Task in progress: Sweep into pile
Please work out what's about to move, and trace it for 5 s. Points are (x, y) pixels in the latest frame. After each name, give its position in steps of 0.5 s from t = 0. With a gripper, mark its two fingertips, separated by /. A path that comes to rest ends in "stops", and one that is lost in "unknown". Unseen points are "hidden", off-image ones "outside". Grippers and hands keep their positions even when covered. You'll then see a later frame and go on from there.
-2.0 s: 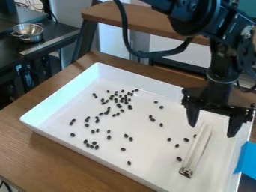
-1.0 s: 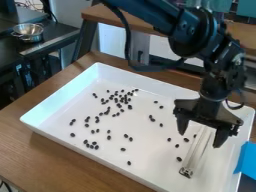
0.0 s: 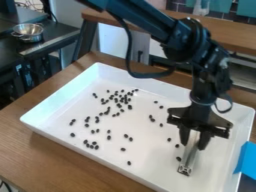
silver aluminium bar: (192, 147) (174, 139) (140, 133) (108, 123) (77, 111) (106, 110) (136, 109) (166, 119) (164, 117) (142, 107) (122, 102)
black beans: (118, 117) (116, 117) (111, 115) (104, 112) (90, 111) (90, 111) (90, 111) (90, 111) (90, 111) (89, 111) (86, 111)
black robot gripper: (184, 145)/(201, 150) (167, 138)/(183, 142) (133, 129)/(147, 134) (102, 119)/(115, 124) (68, 107)/(81, 110) (98, 106)/(112, 109) (128, 105)/(142, 107) (158, 116)/(172, 119) (157, 115)/(170, 118) (134, 105)/(147, 107) (114, 100)/(126, 102)

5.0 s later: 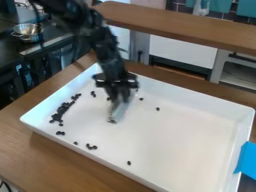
silver aluminium bar: (122, 102) (96, 100) (106, 95) (139, 118) (158, 139) (154, 153) (140, 147) (108, 139) (78, 134) (73, 134) (92, 130)
black beans: (86, 111) (78, 110) (76, 110) (76, 110) (76, 110) (76, 110) (76, 110) (71, 112) (63, 117) stops
white rectangular tray: (147, 129) (147, 129) (147, 129) (147, 129) (147, 129) (147, 129) (147, 129) (144, 131) (141, 135) stops
black robot gripper: (114, 100)/(126, 102) (87, 97)/(100, 99) (97, 95)/(110, 93) (130, 116)/(144, 115) (148, 136)/(164, 136) (144, 150)/(160, 151) (132, 142)/(146, 145) (99, 135)/(113, 138) (70, 131)/(82, 136) (65, 129)/(77, 134) (83, 125)/(96, 129)

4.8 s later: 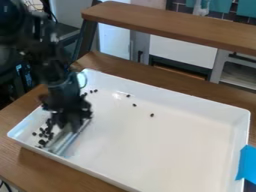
silver aluminium bar: (70, 134) (123, 124) (154, 117) (150, 115) (144, 113) (118, 107) (88, 101) (101, 94) (142, 105) (155, 117) (114, 112)
black robot gripper: (62, 128)/(75, 132) (115, 121)/(129, 123) (146, 116)/(159, 117) (142, 114)/(155, 116) (136, 112)/(149, 113) (111, 105)/(124, 106) (82, 99)/(94, 100) (95, 91)/(108, 91) (135, 104)/(149, 104) (148, 116)/(162, 116) (108, 111)/(120, 111)

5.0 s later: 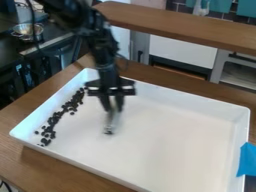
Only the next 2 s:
silver aluminium bar: (114, 112) (112, 102) (128, 102) (185, 136) (197, 150)
black robot gripper: (108, 111)/(120, 111) (106, 100)/(119, 100) (122, 99)/(136, 99) (178, 134)/(194, 135) (185, 145)/(208, 147)

